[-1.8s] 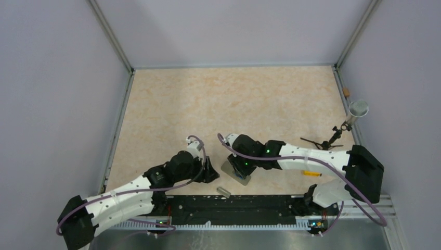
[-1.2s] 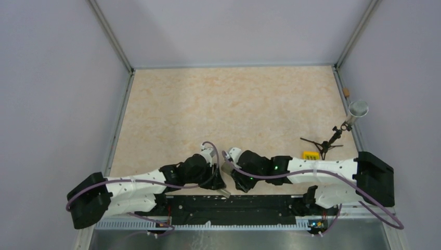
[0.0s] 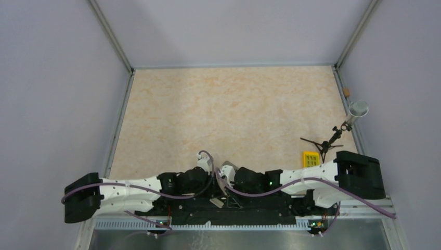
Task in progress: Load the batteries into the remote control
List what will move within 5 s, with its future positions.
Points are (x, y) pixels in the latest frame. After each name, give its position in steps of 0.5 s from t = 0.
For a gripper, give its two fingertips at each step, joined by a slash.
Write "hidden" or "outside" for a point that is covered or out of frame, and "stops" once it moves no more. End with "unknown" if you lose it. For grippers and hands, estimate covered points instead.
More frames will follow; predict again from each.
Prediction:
grey battery cover: (217, 202) (216, 202) hidden hidden hidden hidden hidden hidden hidden (222, 168) (224, 179)
robot's left gripper: (219, 193)/(223, 193) (210, 191)/(215, 190) (203, 187)/(210, 185) (201, 186)/(207, 184) (200, 187)/(207, 184) (203, 185)/(210, 183) (214, 180)/(219, 179) (219, 174)/(222, 173) (221, 171)/(222, 170) (223, 170)/(223, 170) (224, 183)/(224, 183)
robot's right gripper: (228, 205)/(228, 204) (223, 208)/(225, 204) (211, 203)/(216, 194) (209, 206)/(213, 196) (211, 199)/(212, 196) (217, 191)/(218, 189) (222, 169)/(224, 167) (218, 164)/(220, 163) (215, 162)/(217, 161) (217, 161)/(225, 158) (233, 172)/(239, 156)

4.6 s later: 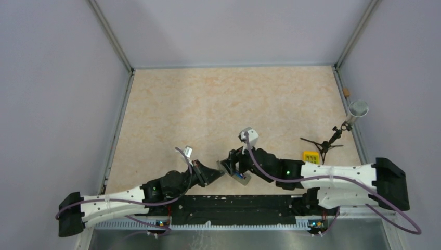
grey battery cover: (222, 168) (225, 183) (226, 199) (225, 203) (225, 206) (225, 208) (225, 209) (225, 209) (225, 207) (225, 206) hidden
robot's left gripper: (223, 172)/(223, 172) (226, 188)/(226, 188) (225, 203)/(225, 203) (226, 207)/(226, 207) (225, 209)/(225, 209) (225, 212)/(225, 212) (224, 212)/(224, 212) (225, 212)/(225, 212) (224, 213)/(224, 213) (224, 211)/(225, 213) (220, 183)/(226, 187)
robot's right gripper: (221, 161)/(233, 154) (235, 180)/(238, 163) (239, 198)/(231, 183) (236, 202)/(225, 194) (234, 203)/(226, 198) (232, 204)/(225, 199) (231, 205)/(225, 201) (231, 206)/(226, 202) (230, 206)/(226, 203) (229, 205)/(226, 203) (234, 191)/(232, 187)

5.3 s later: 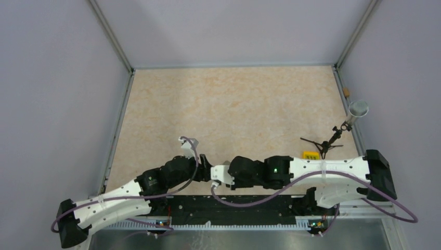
robot's left gripper: (208, 168)/(218, 169) (201, 159)/(211, 160) (197, 160)/(207, 161) stops

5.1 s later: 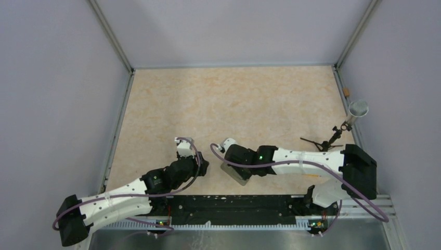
robot's right gripper: (242, 172)/(242, 171) (240, 173)/(240, 173) (239, 175)/(239, 174) (241, 172)/(241, 172) (239, 176)/(239, 175) (240, 177)/(240, 177) (242, 164)/(246, 160) (245, 164)/(254, 160) (245, 167)/(253, 164) stops

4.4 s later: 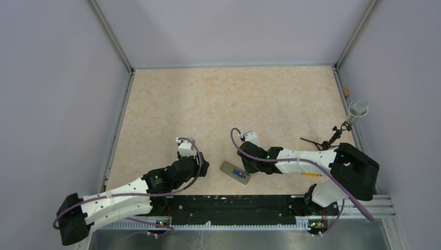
robot's right gripper: (246, 167)/(253, 165) (248, 166)/(251, 165) (251, 165)/(255, 163) (249, 159)/(252, 156) (248, 167)/(250, 164) (246, 173)/(247, 170) (243, 173)/(245, 170) stops

